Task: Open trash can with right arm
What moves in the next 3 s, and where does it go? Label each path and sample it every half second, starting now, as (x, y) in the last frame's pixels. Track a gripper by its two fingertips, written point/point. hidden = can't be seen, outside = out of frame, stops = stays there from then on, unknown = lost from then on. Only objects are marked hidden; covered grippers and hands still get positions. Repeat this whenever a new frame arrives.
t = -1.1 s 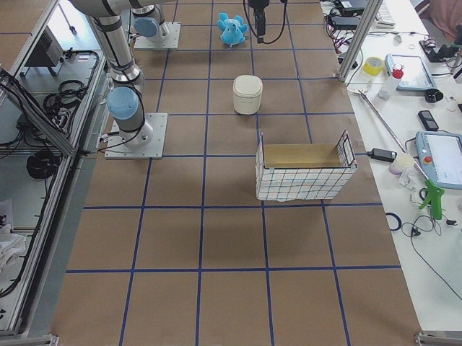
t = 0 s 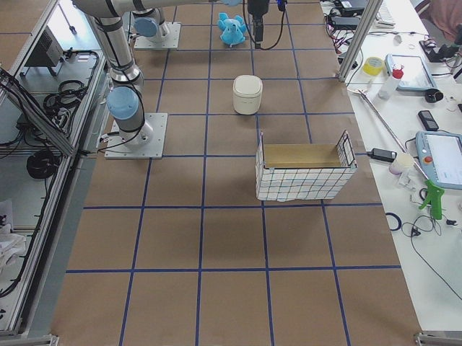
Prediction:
cream trash can lid: (248, 84) (248, 84) (248, 84) (248, 84) (249, 81) (250, 75) (250, 71)
gripper: (258, 49)/(258, 48) (253, 65)/(253, 63) (248, 80)/(248, 79) (248, 82)/(248, 81) (250, 72)/(250, 71) (254, 54)/(254, 52) (256, 40)/(256, 39)

